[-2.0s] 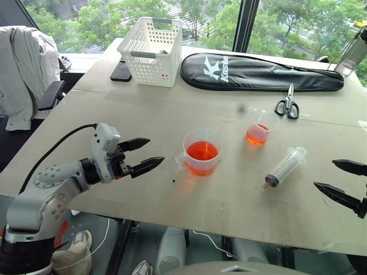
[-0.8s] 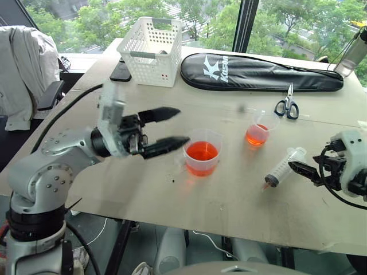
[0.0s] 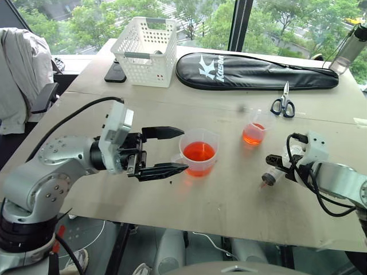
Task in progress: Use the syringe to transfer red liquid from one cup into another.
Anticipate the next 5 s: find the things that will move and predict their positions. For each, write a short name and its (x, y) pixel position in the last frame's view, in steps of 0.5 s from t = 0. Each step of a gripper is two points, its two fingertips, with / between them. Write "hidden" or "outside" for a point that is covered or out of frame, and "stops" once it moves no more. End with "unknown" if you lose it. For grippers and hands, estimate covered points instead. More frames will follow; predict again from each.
clear plastic syringe: (282, 166) (310, 183) (310, 190) (311, 193) (309, 179) (263, 137) (218, 94) (201, 113) (198, 119) (196, 121) (195, 125)
left gripper: (189, 167)/(185, 132) (194, 166)/(188, 132) (196, 166)/(189, 132) (192, 170)/(188, 135) (188, 166)/(183, 132) (178, 159)/(172, 129) (168, 151)/(161, 125) (161, 139)/(153, 115) (165, 112)/(157, 93) (187, 106)/(182, 96) (192, 110)/(190, 103)
right gripper: (266, 160)/(291, 156) (298, 181)/(317, 173) (298, 190)/(315, 181) (295, 192)/(314, 183) (294, 175)/(313, 167) (248, 139)/(268, 130) (201, 103)/(223, 93) (187, 120)/(205, 108) (185, 127)/(201, 114) (183, 129)/(199, 116) (183, 134)/(198, 120)

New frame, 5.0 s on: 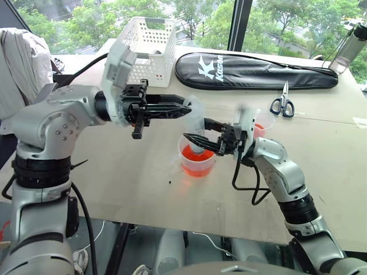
clear plastic syringe: (195, 125) (195, 127) (194, 127) (192, 125) (193, 124) (193, 123) (193, 122) (194, 121) (197, 116) (207, 103) (266, 40)
left gripper: (192, 110)/(190, 103) (193, 112)/(193, 107) (192, 111)/(191, 107) (188, 105)/(187, 101) (189, 103)/(189, 99) (189, 102)/(189, 98) (189, 101)/(189, 97) (190, 99)/(189, 95) (182, 99)/(181, 81) (174, 76)/(173, 62) (179, 51)/(176, 49)
right gripper: (183, 134)/(198, 120) (183, 136)/(198, 122) (183, 136)/(198, 122) (182, 136)/(196, 122) (183, 136)/(197, 122) (183, 135)/(198, 121) (184, 134)/(198, 121) (184, 133)/(198, 120) (186, 129)/(201, 117) (193, 115)/(212, 106) (251, 39)/(274, 36)

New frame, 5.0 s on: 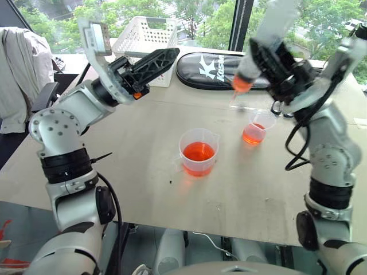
clear plastic syringe: (266, 40) (274, 73) (269, 88) (266, 88) (263, 89) (263, 90) (263, 91) (261, 95) (262, 96) (263, 96) (269, 89)
left gripper: (179, 51)/(176, 49) (199, 60)/(190, 54) (250, 73)/(237, 56) (263, 64)/(256, 55) (271, 62)/(266, 57) (273, 63)/(269, 59) (272, 66)/(268, 62) (270, 74)/(266, 70) (270, 76)/(267, 72) (270, 78)/(267, 74) (272, 64)/(262, 58)
right gripper: (251, 39)/(274, 36) (259, 77)/(279, 75) (257, 92)/(276, 89) (254, 93)/(273, 90) (251, 94)/(270, 90) (251, 95)/(270, 91) (251, 95)/(269, 93) (249, 97)/(267, 95) (249, 96)/(269, 93) (251, 98)/(270, 95) (256, 91)/(277, 88)

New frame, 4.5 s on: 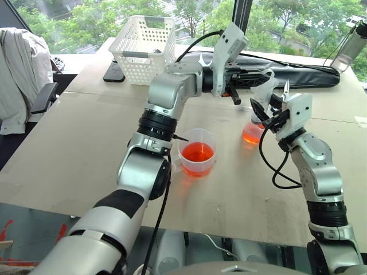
clear plastic syringe: (263, 96) (269, 89) (276, 83) (278, 84) (281, 81) (269, 73) (221, 84) (218, 87) (218, 88) (199, 72) (152, 93)
left gripper: (270, 78)/(267, 74) (272, 64)/(262, 58) (274, 50)/(257, 43) (245, 51)/(235, 49) (236, 78)/(219, 69) (236, 88)/(219, 75) (244, 96)/(225, 77) (236, 87)/(224, 77) (233, 87)/(222, 78) (212, 64)/(201, 60) (161, 80)/(155, 77)
right gripper: (251, 98)/(270, 95) (256, 91)/(277, 88) (262, 83)/(285, 82) (264, 84)/(287, 83) (269, 78)/(291, 77) (254, 74)/(278, 69) (210, 97)/(229, 80) (209, 99)/(227, 85) (205, 105)/(224, 81) (217, 97)/(239, 72) (241, 146)/(253, 115)

